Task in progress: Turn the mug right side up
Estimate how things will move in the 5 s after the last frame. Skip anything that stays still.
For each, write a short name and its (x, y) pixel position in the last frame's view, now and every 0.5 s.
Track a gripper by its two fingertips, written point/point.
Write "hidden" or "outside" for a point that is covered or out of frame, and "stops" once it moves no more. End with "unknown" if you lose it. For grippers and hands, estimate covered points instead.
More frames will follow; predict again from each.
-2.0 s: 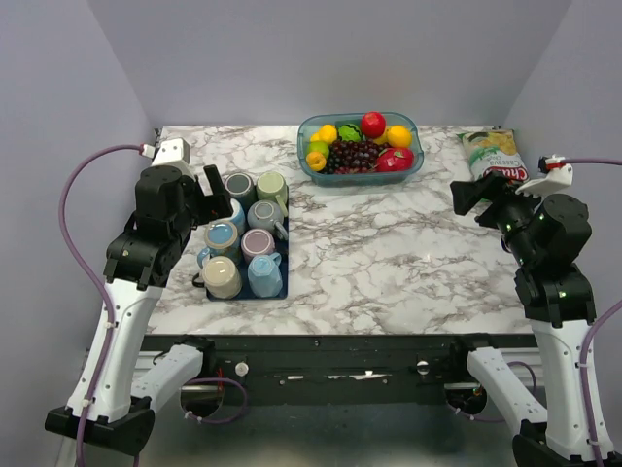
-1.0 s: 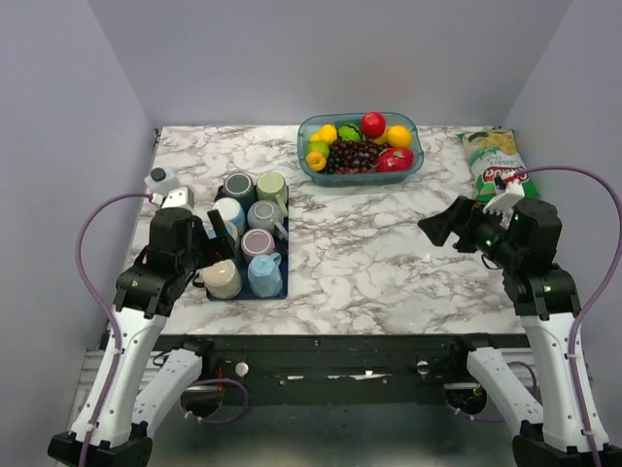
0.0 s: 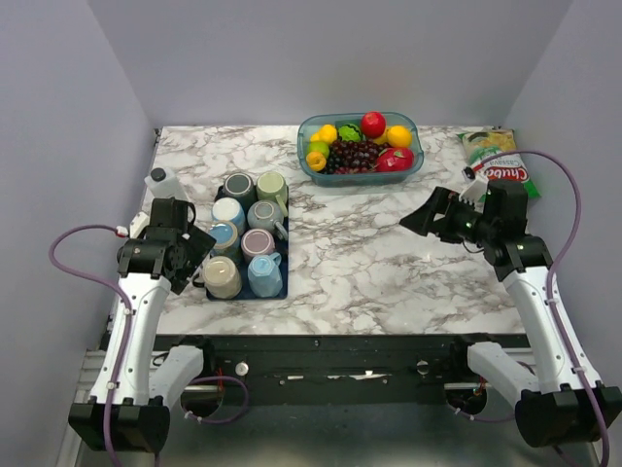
cream mug with black handle: (221, 277) (221, 277) (222, 277) (224, 277) (227, 277) (227, 278) (222, 265) (275, 205) (347, 218) (368, 242) (370, 247)
robot's left gripper: (188, 279)/(209, 249) (191, 291)/(200, 265) (194, 288)/(200, 265) (203, 281)/(206, 264) (212, 277)/(213, 273) (210, 277)/(211, 273) (201, 258)/(202, 254) (258, 188)/(261, 186) (340, 195)/(343, 196) (367, 217)/(368, 219) (371, 219)/(373, 221)
robot's right gripper: (402, 220)/(425, 226) (407, 218)/(431, 224) (410, 221)/(435, 228) (415, 222)/(441, 228) (418, 228)/(445, 235) (420, 230)/(447, 237) (414, 224)/(440, 230) (403, 205)/(421, 205) (396, 193)/(401, 172) (375, 208)/(373, 180) (376, 222)/(373, 205)

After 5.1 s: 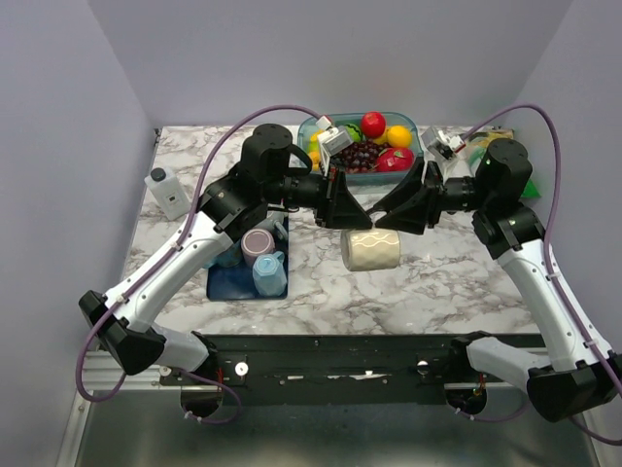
cream mug with black handle: (370, 248) (370, 249) (381, 220) (398, 224) (409, 226) (419, 225) (421, 221) stops
robot's left gripper: (372, 220)/(373, 222) (376, 223)/(377, 225) (348, 191)/(373, 206) (307, 191)/(340, 200) (295, 202)/(328, 210) (288, 207)/(321, 214) (281, 213)/(315, 219) (275, 220)/(309, 226) (270, 223)/(304, 228) (259, 233)/(292, 239) (218, 228)/(252, 224)
robot's right gripper: (377, 223)/(374, 208) (376, 222)/(375, 220) (381, 195)/(382, 193) (408, 209)/(411, 210) (428, 217)/(429, 219) (439, 228)/(439, 231) (437, 229)/(437, 231) (442, 213)/(437, 232) (443, 205)/(441, 235) (421, 205)/(436, 232) (403, 218)/(423, 232)

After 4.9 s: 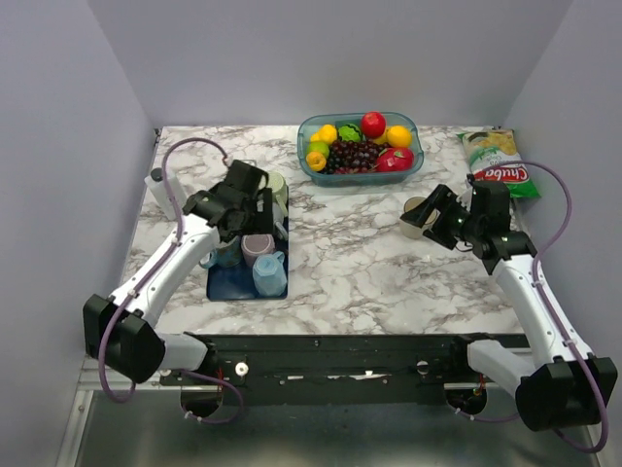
blue butterfly mug: (223, 244) (223, 244) (223, 244) (223, 248) (224, 249) (224, 249) (224, 247) (224, 247) (224, 247) (223, 241) (245, 196)
robot's left gripper: (231, 228)/(265, 228) (198, 246)/(231, 240) (203, 238)/(235, 234) (210, 248)/(241, 239) (216, 264)/(245, 253) (206, 258)/(237, 247) (210, 262)/(237, 252) (222, 261)/(237, 256) (227, 263)/(233, 261) (222, 257)/(228, 255) (238, 211)/(245, 209)
robot's right gripper: (403, 217)/(423, 231) (398, 225)/(418, 237) (396, 222)/(415, 233) (396, 223)/(416, 234) (395, 232)/(415, 243) (395, 235)/(415, 246) (396, 234)/(415, 245) (395, 236)/(415, 248) (395, 237)/(415, 248) (396, 234)/(418, 246) (394, 220)/(408, 228)

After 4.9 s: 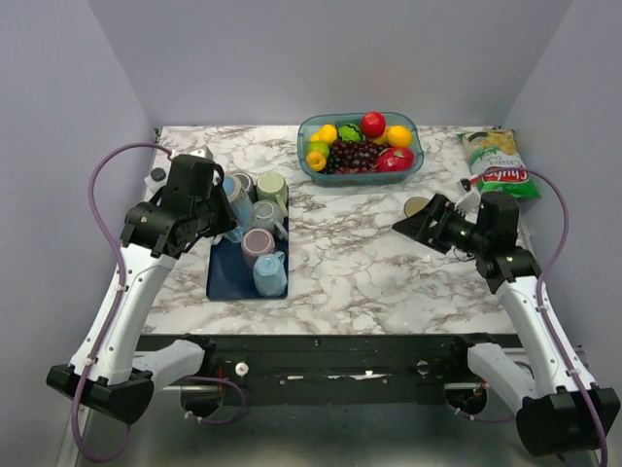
blue butterfly mug: (231, 204) (303, 161) (354, 122) (372, 114) (371, 107) (365, 118) (413, 143) (461, 168) (460, 199) (460, 211) (460, 211)
robot's left gripper: (230, 222)/(236, 220) (296, 177)/(302, 174) (348, 139)/(351, 136) (364, 136)/(366, 133) (363, 131)/(366, 127) (355, 146)/(370, 135) (311, 169)/(339, 161) (304, 183)/(335, 177) (300, 188)/(331, 182) (294, 195)/(325, 188) (289, 202)/(319, 196)
robot's right gripper: (395, 225)/(411, 235) (390, 196)/(395, 207) (366, 171)/(367, 183) (373, 139)/(369, 152) (368, 136)/(367, 139) (367, 143)/(367, 146) (402, 147)/(405, 150) (469, 181)/(476, 183) (461, 210)/(467, 211) (457, 224)/(463, 225) (452, 223)/(468, 228)

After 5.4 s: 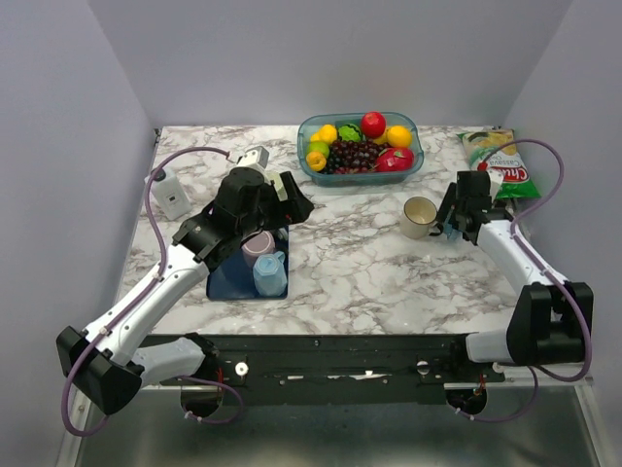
blue and white mug: hidden hidden (228, 218) (228, 218) (228, 218) (228, 218) (228, 218) (228, 218) (227, 217) (224, 198) (252, 165)
robot's left gripper: (281, 211)/(312, 205) (250, 224)/(283, 214) (211, 214)/(246, 208) (200, 221)/(232, 216) (211, 230)/(237, 225) (221, 229)/(233, 227) (223, 230)/(231, 228) (224, 231)/(232, 229) (227, 230)/(228, 230) (213, 218)/(214, 218) (254, 178)/(255, 177)
robot's right gripper: (449, 216)/(480, 228) (455, 191)/(488, 206) (426, 202)/(455, 209) (424, 202)/(452, 209) (423, 205)/(451, 213) (421, 210)/(449, 218) (421, 214)/(448, 222) (421, 217)/(448, 224) (423, 216)/(451, 224) (419, 215)/(446, 222) (389, 193)/(401, 196)

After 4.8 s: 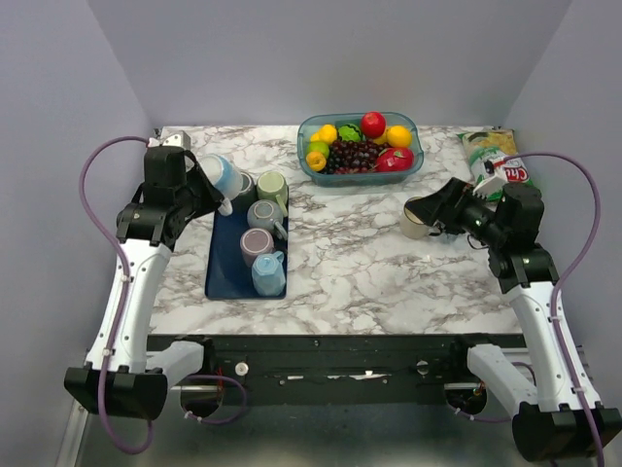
blue and white mug: (221, 178) (300, 146) (331, 131) (339, 127) (352, 139) (388, 167) (371, 207) (376, 212) stops
robot's left gripper: (220, 197)/(221, 197) (295, 167)/(296, 166) (325, 156)/(326, 156) (332, 152)/(333, 152) (325, 164)/(341, 163) (259, 191)/(294, 189) (249, 197)/(285, 194) (249, 202)/(285, 200) (248, 203)/(283, 201) (234, 197)/(270, 197) (222, 185)/(251, 188)
robot's right gripper: (408, 203)/(429, 209) (358, 184)/(363, 185) (337, 166)/(338, 169) (337, 158)/(337, 158) (353, 169)/(354, 169) (386, 193)/(389, 193) (379, 225)/(382, 225) (381, 229)/(384, 228) (375, 227)/(389, 226) (367, 205)/(394, 204) (373, 214)/(401, 214)

